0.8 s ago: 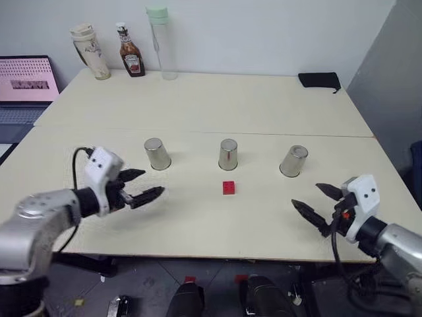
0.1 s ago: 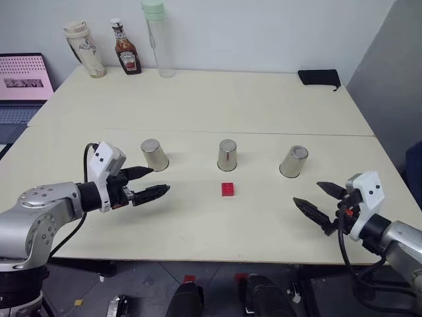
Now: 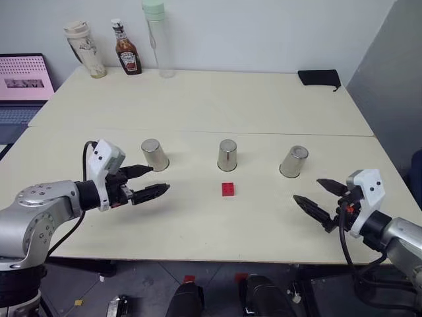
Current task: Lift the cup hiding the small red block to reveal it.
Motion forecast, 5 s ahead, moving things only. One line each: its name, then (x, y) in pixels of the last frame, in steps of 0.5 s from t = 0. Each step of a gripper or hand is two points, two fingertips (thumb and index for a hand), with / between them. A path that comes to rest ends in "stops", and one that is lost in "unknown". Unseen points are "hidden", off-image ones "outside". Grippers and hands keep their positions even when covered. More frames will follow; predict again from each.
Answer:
steel cup: (228, 155) (228, 155) (228, 155) (228, 155) (227, 156) (227, 156) (225, 159) (224, 160) (224, 160) (224, 160) (264, 149)
steel cup: (293, 162) (293, 162) (293, 162) (293, 162) (293, 162) (293, 162) (293, 162) (293, 162) (293, 162) (293, 162) (234, 169)
right gripper: (316, 180)/(293, 195) (314, 176)/(291, 191) (314, 174)/(291, 189) (312, 174)/(289, 188) (312, 175)/(290, 189) (313, 176)/(291, 191) (312, 177)/(290, 191) (312, 178)/(290, 192) (310, 177)/(288, 191) stops
hand on the left: outside outside outside outside outside (235, 158)/(216, 158) (234, 162)/(214, 162) (233, 164)/(214, 164) (233, 164)/(214, 164) (233, 165)/(214, 164) (273, 151)/(251, 145)
hand on the right: outside outside outside outside outside outside outside outside outside (305, 166)/(283, 165) (243, 168)/(226, 173)

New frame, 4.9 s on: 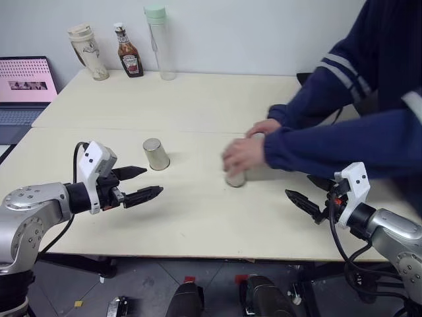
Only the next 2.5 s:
steel cup: (258, 147) (288, 158) (307, 164) (305, 163) (304, 162) (321, 151)
steel cup: (236, 170) (228, 162) (223, 157) stops
left gripper: (147, 170)/(164, 188) (147, 169)/(164, 187) (164, 171)/(179, 193) (203, 173)/(214, 200) (231, 164)/(242, 193) (233, 167)/(244, 195)
right gripper: (307, 176)/(285, 190) (307, 176)/(286, 191) (314, 178)/(291, 191) (321, 176)/(296, 185) (313, 163)/(289, 168) (328, 150)/(305, 152)
hand on the left: (267, 148)/(247, 142) (298, 162)/(271, 156) (316, 170)/(286, 165) outside outside outside
hand on the right: (246, 170)/(229, 178) (232, 159)/(213, 155) (224, 153)/(203, 141) outside outside outside

